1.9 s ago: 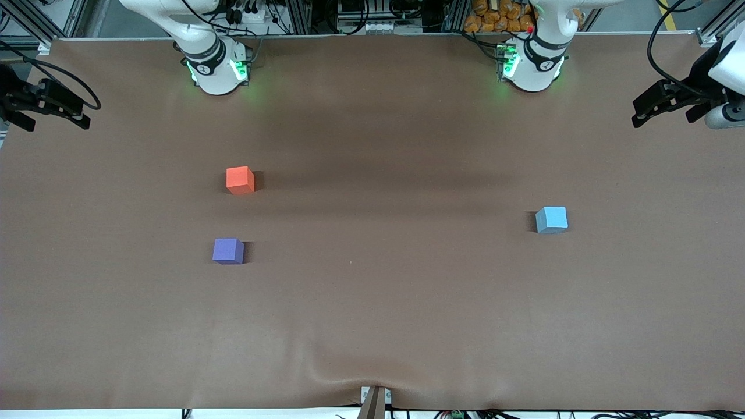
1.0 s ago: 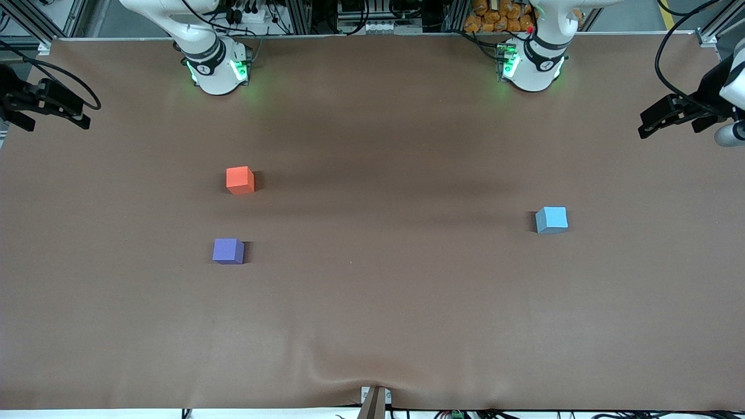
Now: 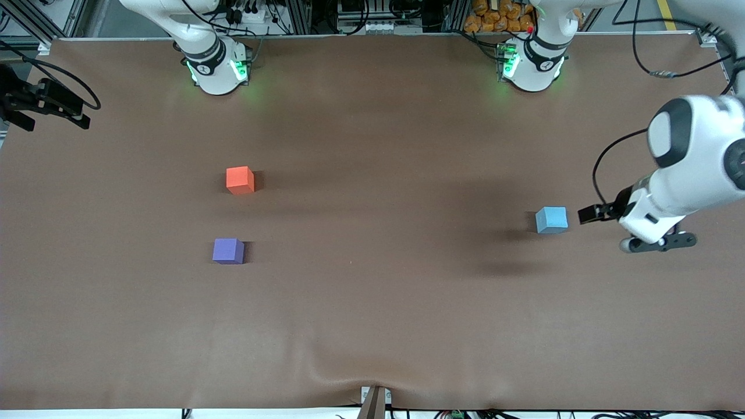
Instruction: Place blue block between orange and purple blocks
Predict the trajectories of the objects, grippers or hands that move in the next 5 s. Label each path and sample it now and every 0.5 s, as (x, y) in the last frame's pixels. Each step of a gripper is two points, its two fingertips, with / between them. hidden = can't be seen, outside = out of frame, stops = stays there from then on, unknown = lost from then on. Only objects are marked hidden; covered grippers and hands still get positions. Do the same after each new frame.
blue block: (552, 220) (552, 220) (552, 220) (551, 220) (549, 221) hidden hidden hidden hidden hidden (363, 208)
robot's left gripper: (583, 220)/(620, 216) (557, 221)/(589, 217) (546, 218)/(577, 215) (538, 219)/(568, 217) (538, 222)/(556, 221) (488, 231)/(506, 233) (406, 227)/(425, 225) (364, 211)/(382, 206) (343, 202)/(368, 196) (379, 227)/(413, 214) (512, 242)/(551, 226)
robot's right gripper: (36, 126)/(87, 124) (36, 126)/(87, 124) (36, 126)/(87, 124) (36, 126)/(87, 124) (77, 139)/(125, 133) (128, 163)/(169, 155) (157, 177)/(192, 170) (181, 214)/(213, 209) (224, 217)/(253, 204) (267, 209)/(295, 193) (316, 206)/(345, 192)

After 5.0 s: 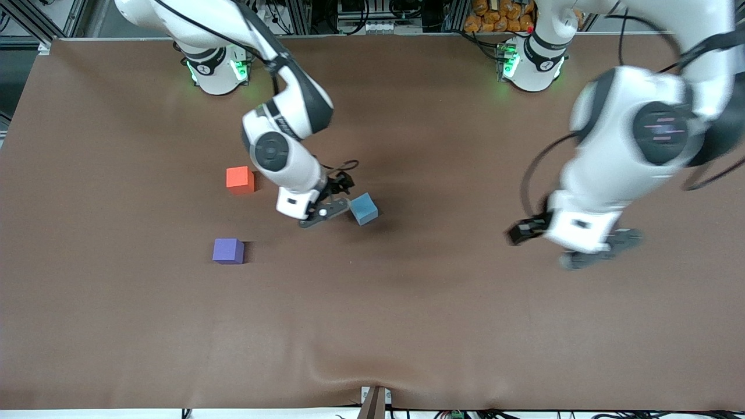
blue block: (363, 208) hidden hidden hidden (249, 216) (235, 211) (225, 212) (230, 214) (233, 214) stops
robot's left gripper: (514, 241)/(553, 226) (614, 215)/(660, 207) (645, 189)/(693, 183) (632, 172)/(680, 168) (630, 167)/(678, 163) (626, 167)/(674, 164) (625, 167)/(673, 164) (624, 167)/(672, 164) (626, 167)/(674, 163) stops
robot's right gripper: (317, 206)/(346, 192) (350, 209)/(378, 197) (350, 214)/(376, 203) (343, 223)/(361, 218) (255, 221)/(273, 222) (220, 203)/(237, 206) (211, 210)/(227, 211) (221, 213)/(237, 214) (224, 213)/(240, 214) (224, 213)/(246, 214) (197, 208)/(228, 210)

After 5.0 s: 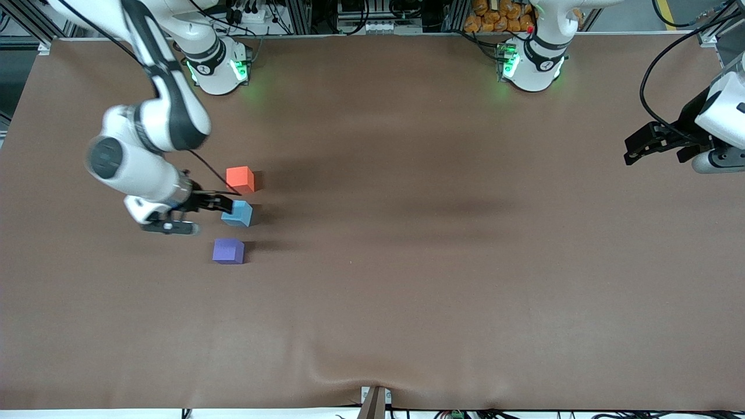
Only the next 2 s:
robot's left gripper: (628, 162)/(677, 159) (636, 163)/(685, 159) (642, 162)/(692, 160) (635, 151)/(686, 152) (632, 143)/(683, 143)
robot's right gripper: (196, 208)/(227, 210) (118, 190)/(155, 190) (60, 144)/(103, 141) (37, 127)/(87, 124) (33, 124)/(83, 121)

